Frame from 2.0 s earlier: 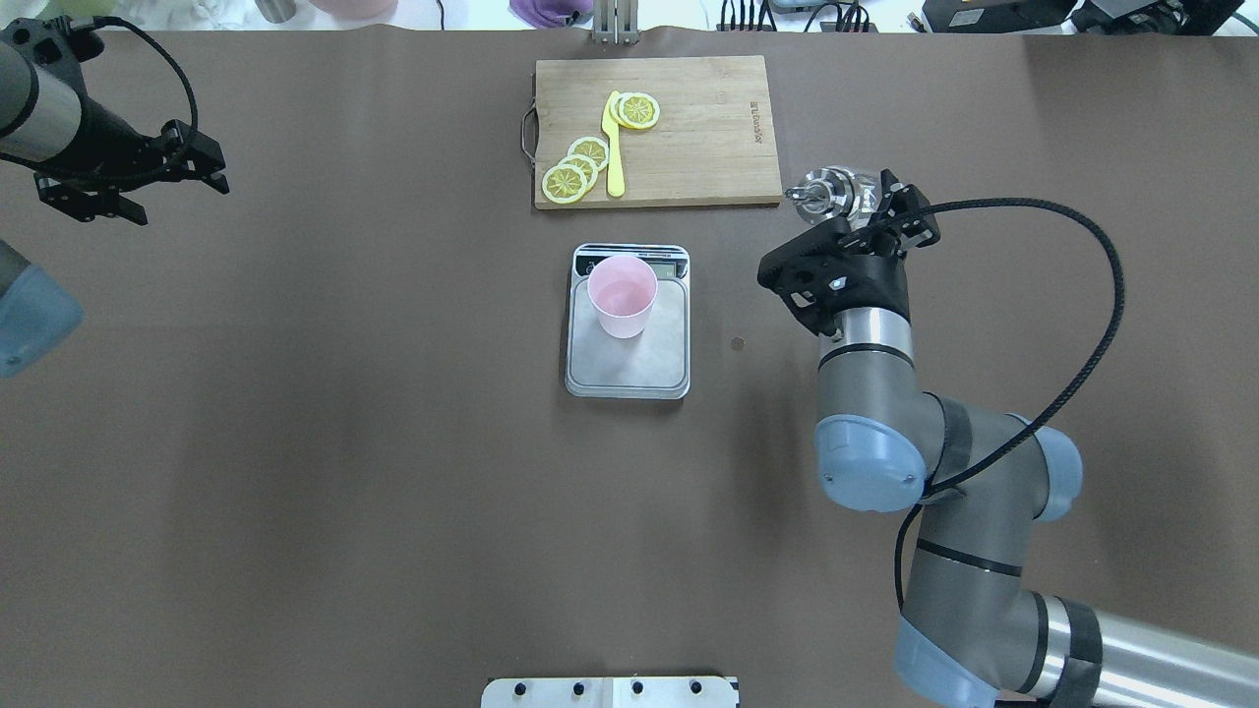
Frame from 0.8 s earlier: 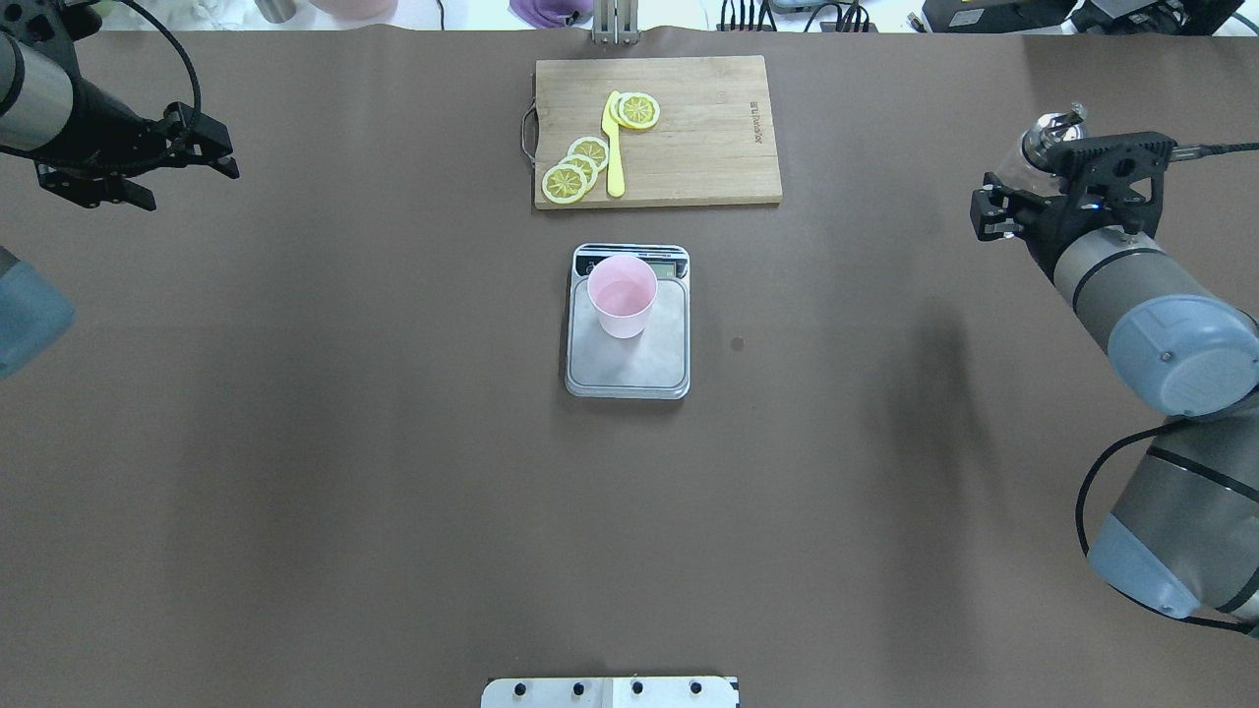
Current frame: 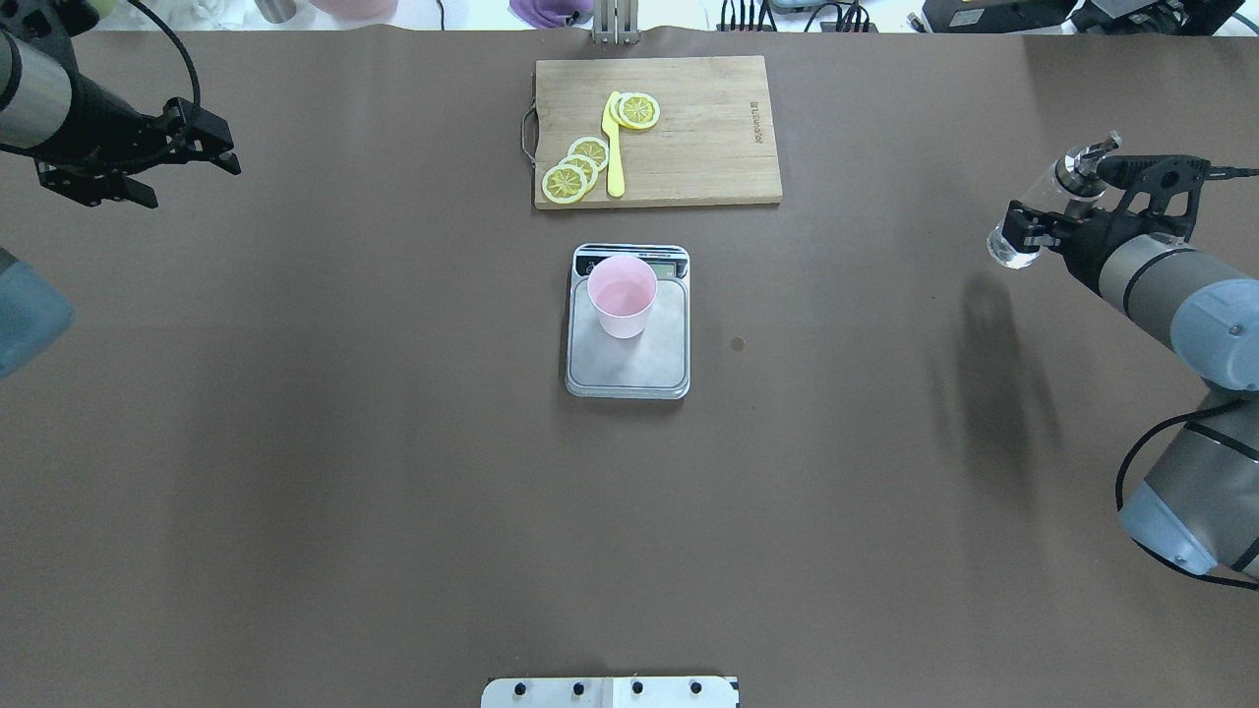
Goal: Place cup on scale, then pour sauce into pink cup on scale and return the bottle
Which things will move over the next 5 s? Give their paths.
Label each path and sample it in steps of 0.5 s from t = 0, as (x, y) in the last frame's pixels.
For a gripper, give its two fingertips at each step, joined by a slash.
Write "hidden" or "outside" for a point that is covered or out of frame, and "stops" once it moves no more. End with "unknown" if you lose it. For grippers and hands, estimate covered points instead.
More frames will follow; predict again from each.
clear glass bottle with metal spout: (1047, 207) (1030, 212) (1026, 216) (1023, 220) (1019, 224) (1031, 212) (1028, 217) (1022, 223) (1019, 229) stops
robot's right gripper: (1011, 210)/(1064, 209) (994, 220)/(1048, 214) (990, 221)/(1044, 215) (987, 226)/(1040, 224) (985, 232)/(1037, 231) (997, 220)/(1051, 219) (997, 218)/(1050, 217) (989, 228)/(1042, 227) (986, 232)/(1039, 231) stops

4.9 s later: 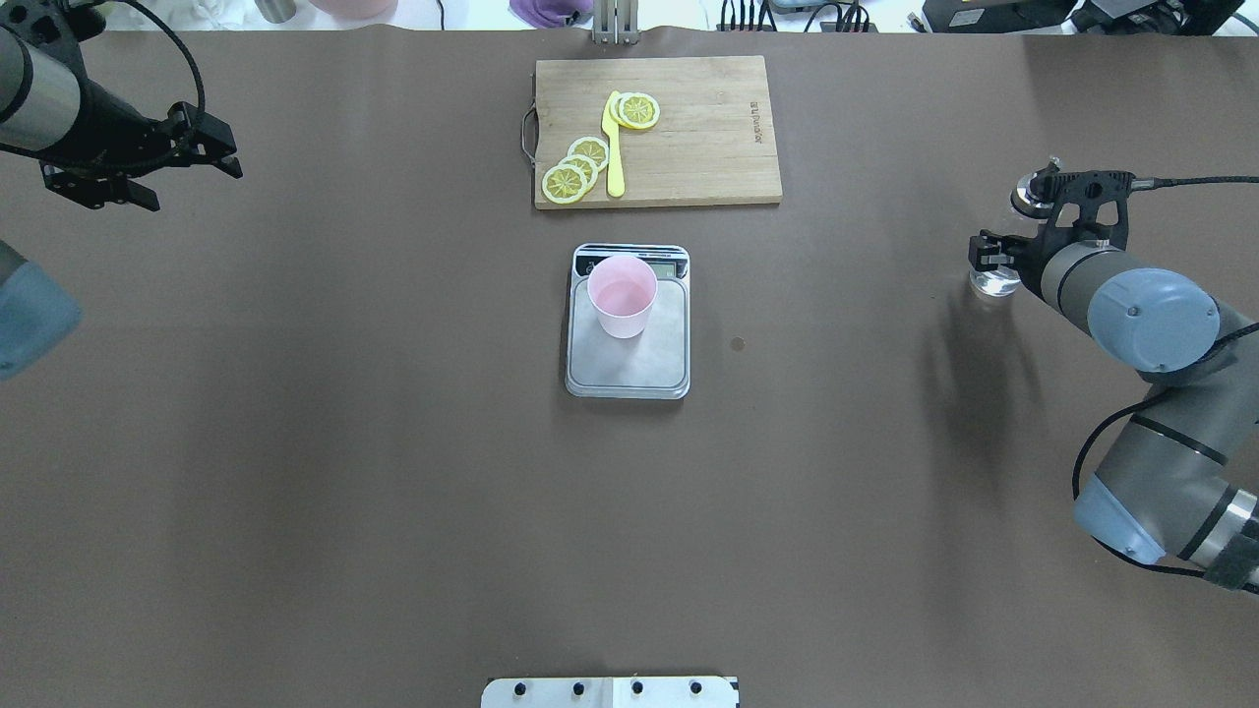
robot's left gripper: (157, 200)/(234, 171) (157, 200)/(234, 171) (157, 201)/(234, 171) (157, 201)/(234, 171) (154, 203)/(231, 173) (152, 204)/(230, 174) (151, 204)/(228, 175) (152, 205)/(230, 176) (134, 188)/(212, 161) outside/(40, 114) outside
robot's right gripper: (983, 238)/(1036, 236) (981, 241)/(1037, 238) (974, 242)/(1049, 239) (996, 260)/(1071, 256) (1006, 273)/(1082, 269) (1041, 312)/(1120, 307) (1120, 322)/(1206, 319) (1226, 272)/outside (1247, 201)/outside outside outside

